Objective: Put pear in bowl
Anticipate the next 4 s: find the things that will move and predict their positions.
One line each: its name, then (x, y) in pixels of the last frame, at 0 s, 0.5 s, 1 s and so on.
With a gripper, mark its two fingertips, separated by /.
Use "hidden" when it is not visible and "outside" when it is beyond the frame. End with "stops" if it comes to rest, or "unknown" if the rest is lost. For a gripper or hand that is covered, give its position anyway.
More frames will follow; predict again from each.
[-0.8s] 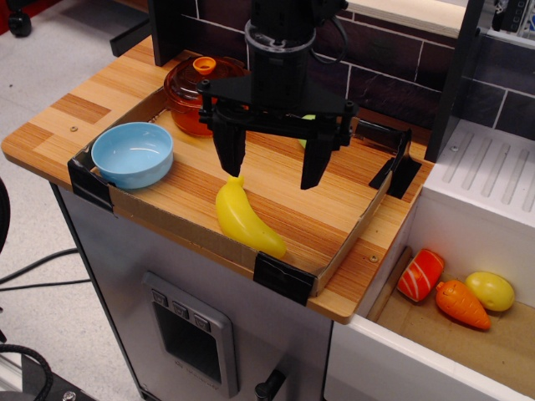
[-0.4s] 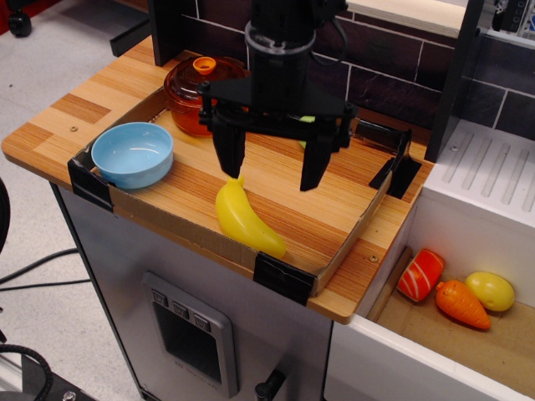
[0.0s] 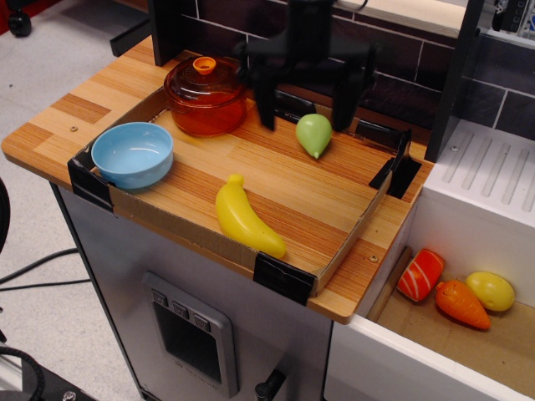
green pear: (313, 134) (313, 134) (311, 135) (315, 135) (298, 111) (261, 86) (177, 84) (147, 78) (130, 115)
black robot gripper: (269, 129)/(339, 131) (274, 118)/(334, 119) (283, 137)/(339, 138) (293, 150)/(342, 150) (275, 127)/(323, 124) (238, 103)/(288, 99) (154, 101)/(204, 99) (124, 93)/(173, 93) (102, 119)/(155, 123)

